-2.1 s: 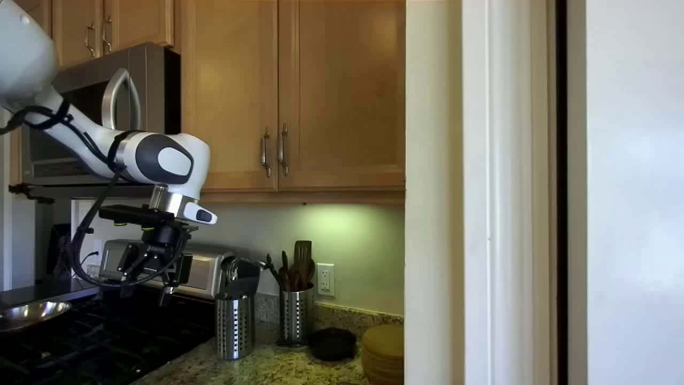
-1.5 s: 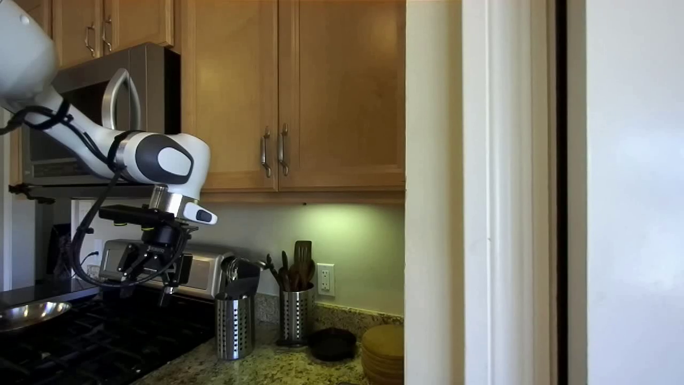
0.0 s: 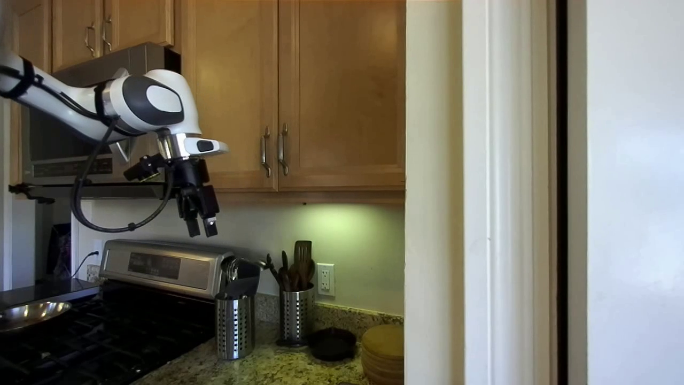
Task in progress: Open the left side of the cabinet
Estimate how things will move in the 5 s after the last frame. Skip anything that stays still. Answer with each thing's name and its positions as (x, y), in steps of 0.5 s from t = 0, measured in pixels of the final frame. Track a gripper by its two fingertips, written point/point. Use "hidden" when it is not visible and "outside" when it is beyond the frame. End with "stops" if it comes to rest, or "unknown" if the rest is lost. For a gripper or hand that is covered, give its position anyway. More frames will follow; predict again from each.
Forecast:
gripper: (213, 236)/(197, 236) (203, 234)/(191, 234) (207, 233)/(194, 233) (252, 221)/(234, 221) (249, 198)/(228, 197) (255, 174)/(234, 174) (253, 157)/(232, 156) (257, 146)/(235, 144) (263, 152)/(245, 151) (272, 158)/(260, 158) (270, 157)/(264, 158)

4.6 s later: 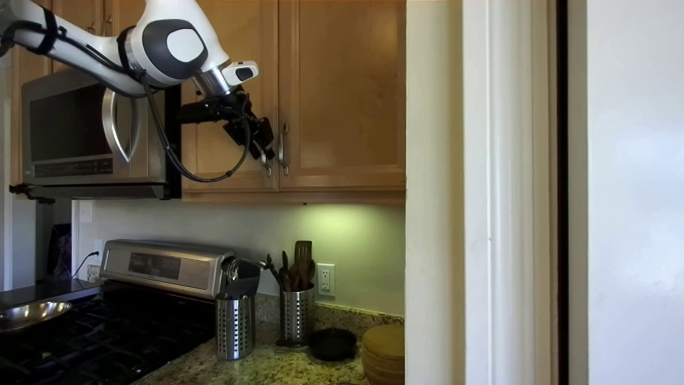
wooden cabinet door: (229, 92) (229, 92) (229, 92) (227, 92) (221, 92) (210, 92) (198, 92) (183, 92) (174, 92) (185, 92) (203, 92)
gripper: (272, 158)/(260, 158) (269, 157)/(265, 158) (269, 157)/(264, 158) (264, 155)/(260, 156) (247, 152)/(245, 154) (222, 148)/(221, 150) (201, 146)/(200, 148) (170, 144)/(169, 146) (160, 143)/(159, 145) (140, 108)/(137, 122) (120, 79)/(125, 108)

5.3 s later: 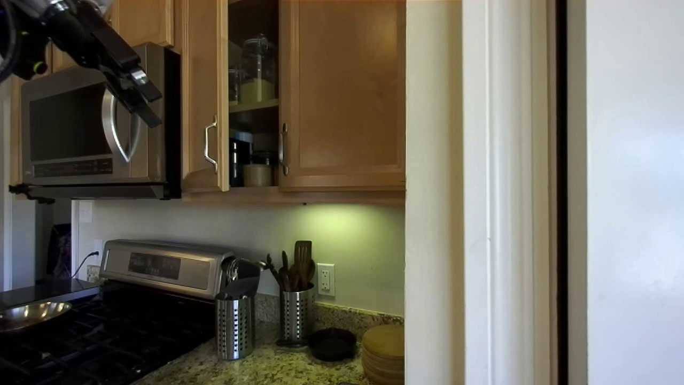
wooden cabinet door: (205, 92) (209, 92) (212, 92) (216, 92) (215, 92) (212, 92) (205, 92) (181, 92) (156, 92) (132, 92) (113, 92)
gripper: (157, 98)/(157, 122) (212, 124)/(205, 142) (286, 151)/(274, 163) (316, 182)/(297, 186) (304, 173)/(282, 175) (297, 168)/(271, 172) (278, 157)/(249, 163) (258, 148)/(226, 155) (216, 149)/(180, 153) (210, 155)/(173, 160) (227, 196)/(193, 204)

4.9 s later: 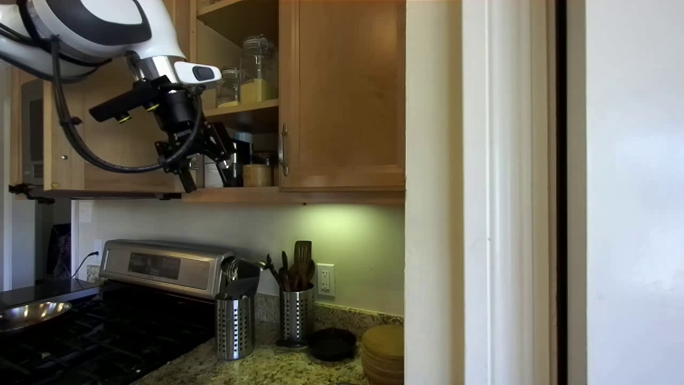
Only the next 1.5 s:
wooden cabinet door: (115, 92) (107, 92) (103, 92) (98, 92)
gripper: (228, 182)/(194, 190) (213, 232)/(184, 238) (202, 253)/(183, 256) (202, 253)/(183, 256)

